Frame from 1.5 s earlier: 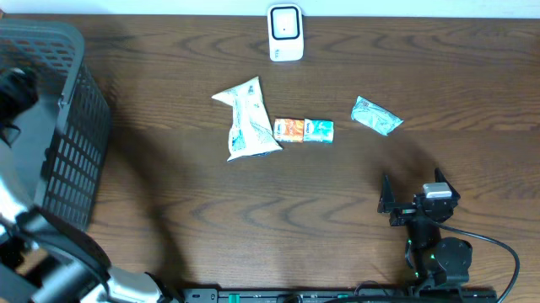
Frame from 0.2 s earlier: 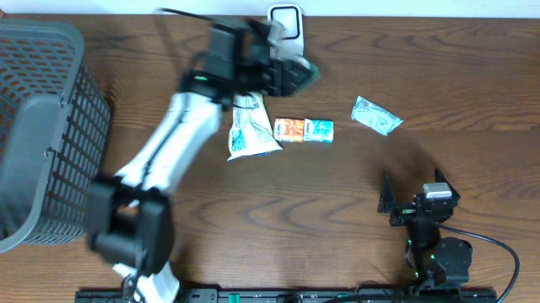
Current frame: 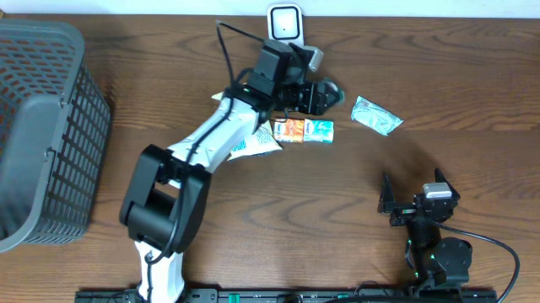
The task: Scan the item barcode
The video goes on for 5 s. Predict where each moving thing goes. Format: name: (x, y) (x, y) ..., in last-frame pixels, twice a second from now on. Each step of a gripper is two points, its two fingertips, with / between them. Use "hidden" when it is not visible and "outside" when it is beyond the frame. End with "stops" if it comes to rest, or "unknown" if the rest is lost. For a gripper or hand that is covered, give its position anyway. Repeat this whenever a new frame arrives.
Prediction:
small dark green box: (333, 92) (345, 88) (356, 84) (361, 82) stops
robot's left gripper: (315, 90)/(337, 93) (298, 74)/(320, 76) (221, 98)/(222, 98) (182, 110)/(184, 109) (194, 112)/(195, 112) (191, 109)/(192, 109) (175, 115)/(215, 102) stops
robot's right gripper: (385, 174)/(432, 170) (385, 174)/(432, 170) (385, 174)/(432, 170) (385, 174)/(432, 170) (385, 174)/(432, 170) (385, 174)/(432, 169) (386, 187)/(445, 166) (396, 100)/(460, 75) (333, 82)/(343, 69) (350, 108)/(350, 108) (346, 129)/(346, 129)

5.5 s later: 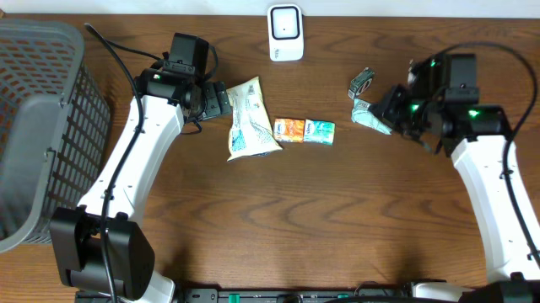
robot's right gripper: (372, 105)/(372, 105) (366, 73)/(384, 81) (368, 97)/(406, 96) (359, 116)/(395, 103) (347, 115)/(382, 101) (318, 119)/(350, 107) (306, 124)/(337, 112) (316, 117)/(349, 104) (328, 99)/(365, 89) (352, 64)/(390, 72) (353, 70)/(381, 83)

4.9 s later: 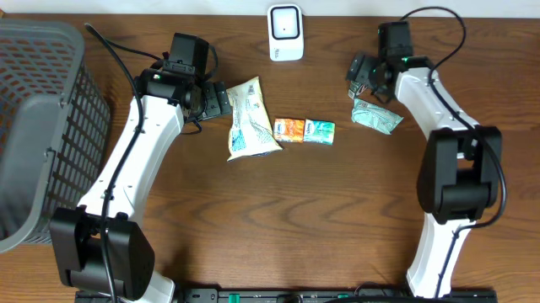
small dark green box: (361, 82) (360, 84) (356, 86) (343, 85) (324, 81) (316, 80) stops
robot's right gripper: (353, 70)/(384, 84) (352, 78)/(366, 86) (350, 84)/(360, 90) (322, 83)/(329, 90) (306, 59)/(308, 68) (305, 58)/(314, 66) (299, 37)/(322, 39) (294, 37)/(332, 36) (288, 46)/(324, 39) (290, 54)/(323, 46) (301, 61)/(333, 54)

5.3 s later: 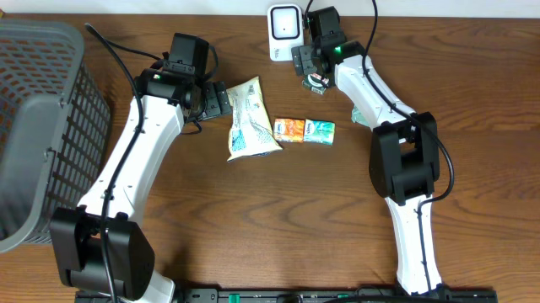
small dark green box: (316, 80) (324, 85) (332, 90) (335, 92) (335, 92) (335, 92) (335, 92) (331, 93) (313, 86) (282, 63) (277, 41)
robot's right gripper: (300, 57)/(332, 50) (301, 70)/(331, 62) (322, 88)/(350, 80) (310, 101)/(346, 93) (327, 79)/(361, 86) (320, 88)/(354, 95) (325, 91)/(352, 94) (322, 94)/(341, 96) (294, 83)/(311, 92) (276, 48)/(281, 68) (273, 18)/(275, 40)

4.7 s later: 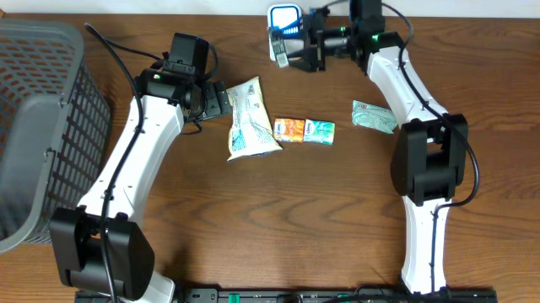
small dark green box: (279, 50) (276, 36) (277, 25) (279, 15) hidden (285, 14) (332, 28) (411, 52) (490, 76) hidden (490, 76)
robot's right gripper: (274, 36)/(277, 57) (271, 17)/(273, 41) (277, 6)/(277, 30) (274, 11)/(286, 23) outside (277, 9)/(297, 6) outside (463, 43)/(487, 51) (466, 60)/(501, 77) (392, 76)/(425, 86) (357, 110)/(387, 114)

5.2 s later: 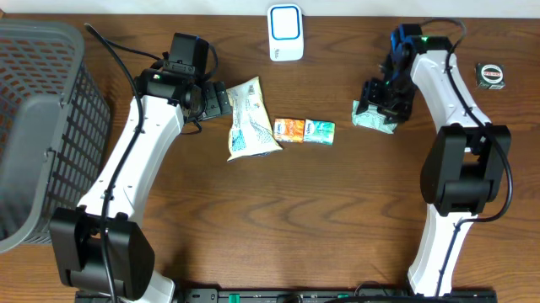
pale teal wipes packet: (376, 117) (373, 105) hidden (370, 90) (370, 91) (371, 98) (371, 98) (370, 102) (368, 105) (353, 86) (328, 51)
robot's right gripper: (359, 113)/(382, 123) (359, 103)/(373, 115) (332, 118)/(332, 118) (346, 73)/(346, 73) (359, 69)/(360, 70) (378, 112)/(383, 113) (375, 65)/(411, 70) (366, 82)/(394, 88) (367, 98)/(370, 99) (354, 94)/(354, 94) (330, 42)/(330, 42)

